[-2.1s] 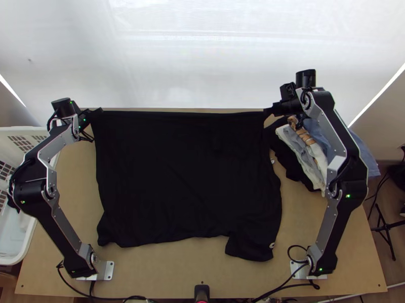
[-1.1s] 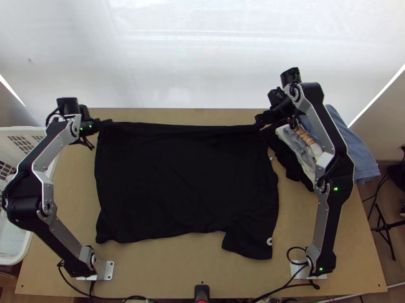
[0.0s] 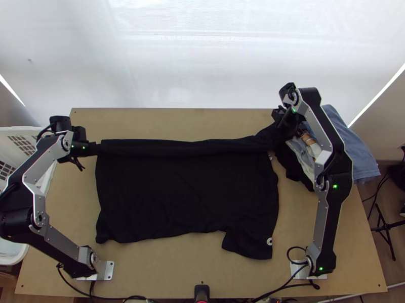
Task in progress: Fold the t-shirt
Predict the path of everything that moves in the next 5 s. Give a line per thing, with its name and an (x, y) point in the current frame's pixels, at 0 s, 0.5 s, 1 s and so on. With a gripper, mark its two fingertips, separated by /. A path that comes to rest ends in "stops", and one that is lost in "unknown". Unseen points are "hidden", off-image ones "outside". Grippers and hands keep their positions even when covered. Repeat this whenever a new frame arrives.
robot's left gripper: (99, 152)/(99, 152) (103, 161)/(103, 161) (101, 160)/(104, 160) (105, 157)/(121, 155) (123, 173)/(138, 172) (122, 181)/(139, 180) (112, 185)/(130, 188) (105, 184)/(125, 190) (100, 182)/(121, 189) (96, 197)/(116, 205) (89, 227)/(105, 242)
robot's right gripper: (274, 146)/(274, 146) (271, 154)/(271, 154) (268, 157)/(273, 156) (263, 147)/(285, 139) (283, 133)/(308, 123) (277, 196)/(298, 185) (267, 222)/(284, 215) (268, 222)/(282, 216) (269, 217)/(280, 213) (273, 214)/(274, 213) (273, 211)/(273, 211)

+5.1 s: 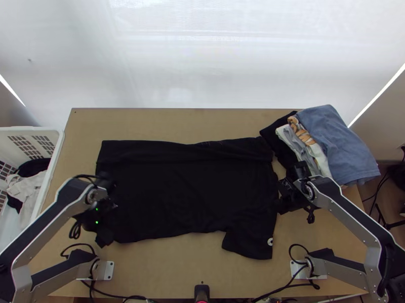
black t-shirt: (189, 191) (189, 191) (189, 191) (190, 190) (191, 187) (192, 182) (191, 175) (188, 169) (185, 163) stops
robot's left gripper: (89, 229)/(104, 246) (94, 233)/(105, 250) (100, 237)/(100, 237) (96, 228)/(96, 228) (103, 213)/(103, 213) (97, 206)/(97, 206) (92, 193)/(92, 193) (90, 175)/(90, 175) (92, 153)/(92, 153) (89, 153)/(89, 153) (87, 157)/(87, 157)
robot's right gripper: (273, 210)/(273, 210) (273, 207)/(274, 207) (276, 205)/(276, 205) (280, 201)/(280, 201) (280, 192)/(280, 192) (284, 186)/(284, 186) (284, 172)/(285, 172) (281, 155)/(281, 155) (271, 139)/(271, 138) (264, 135)/(265, 135) (266, 135)/(266, 135)

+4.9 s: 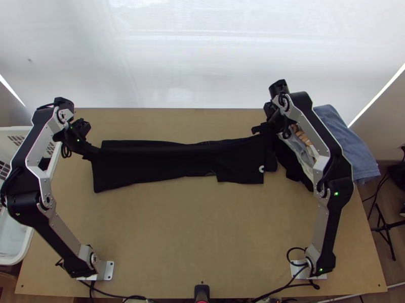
black t-shirt: (183, 162) (183, 162) (183, 162) (183, 162) (183, 162) (182, 162) (183, 160) (187, 163) (191, 172) (188, 168) (184, 164)
robot's left gripper: (87, 156)/(87, 156) (87, 156)/(87, 156) (88, 155)/(88, 155) (87, 155)/(87, 155) (87, 154)/(87, 154) (85, 154)/(85, 154) (90, 152)/(90, 152) (83, 165)/(83, 165) (89, 183)/(89, 183) (93, 168)/(93, 168) (92, 154)/(92, 154)
robot's right gripper: (266, 135)/(266, 135) (264, 137)/(270, 136) (263, 156)/(269, 155) (260, 159)/(265, 158) (258, 159)/(264, 158) (260, 155)/(260, 155) (275, 144)/(275, 144) (286, 162)/(286, 162) (279, 182)/(279, 182) (273, 162)/(273, 162) (270, 142)/(270, 142)

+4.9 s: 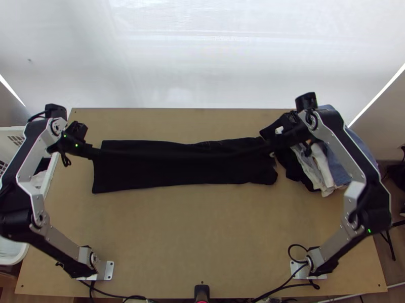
black t-shirt: (184, 164) (183, 163) (183, 163) (183, 163) (183, 163) (183, 163) (183, 163) (174, 162) (157, 162) (159, 162) (179, 160)
robot's left gripper: (93, 156)/(93, 156) (94, 152)/(97, 153) (76, 147)/(96, 151) (76, 162)/(94, 158) (87, 168)/(101, 163) (90, 165)/(104, 161) (106, 164)/(118, 161) (119, 158)/(120, 158) (77, 160)/(78, 160) (108, 157)/(109, 157) (162, 149)/(163, 149)
robot's right gripper: (271, 145)/(271, 145) (262, 139)/(267, 138) (241, 134)/(262, 126) (186, 159)/(202, 144) (182, 169)/(196, 155) (185, 168)/(199, 155) (186, 168)/(200, 155) (194, 160)/(210, 149) (226, 144)/(244, 136) (246, 144)/(265, 137) (265, 151)/(285, 146)

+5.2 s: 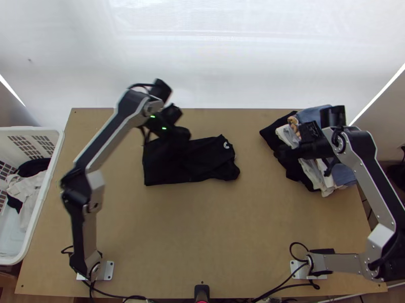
black t-shirt: (187, 159) (193, 162) (193, 162) (193, 162) (193, 162) (194, 162) (202, 155) (222, 135) (243, 116) (278, 100) (324, 85)
robot's left gripper: (181, 146)/(182, 147) (204, 138)/(218, 148) (180, 126)/(195, 132) (159, 128)/(176, 134) (154, 124)/(171, 131) (151, 119)/(168, 126) (148, 118)/(166, 125) (143, 114)/(161, 121) (138, 113)/(156, 119) (141, 113)/(159, 120) (142, 115)/(160, 121)
robot's right gripper: (272, 155)/(292, 151) (269, 168)/(289, 165) (245, 165)/(263, 162) (215, 153)/(235, 147) (213, 152)/(232, 144) (221, 157)/(241, 153) (215, 156)/(232, 159) (215, 151)/(216, 151) (232, 110)/(233, 111) (285, 72)/(286, 73) (338, 59)/(339, 60)

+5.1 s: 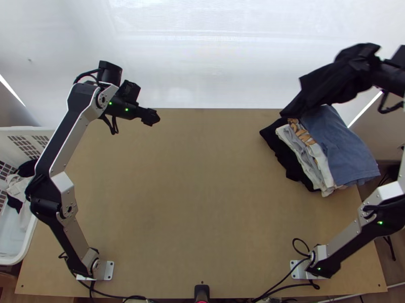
black t-shirt: (333, 82) (339, 107) (338, 131) (341, 141) (342, 142) (343, 142) (347, 141) (343, 141) (336, 143) (328, 145) (328, 145)
robot's left gripper: (143, 115)/(160, 121) (144, 114)/(161, 120) (147, 112)/(165, 118) (149, 109)/(167, 116) (148, 112)/(165, 119) (143, 113)/(161, 120) (141, 113)/(159, 120) (130, 109)/(149, 115) (123, 107)/(142, 113) stops
robot's right gripper: (347, 60)/(348, 61) (365, 90)/(367, 92) (370, 139)/(372, 140) (366, 167)/(383, 174) (369, 148)/(399, 155) (349, 136)/(373, 144) (358, 131)/(382, 139) (326, 102)/(351, 105) (284, 125)/(305, 124) (303, 112)/(328, 112) (331, 128)/(356, 133)

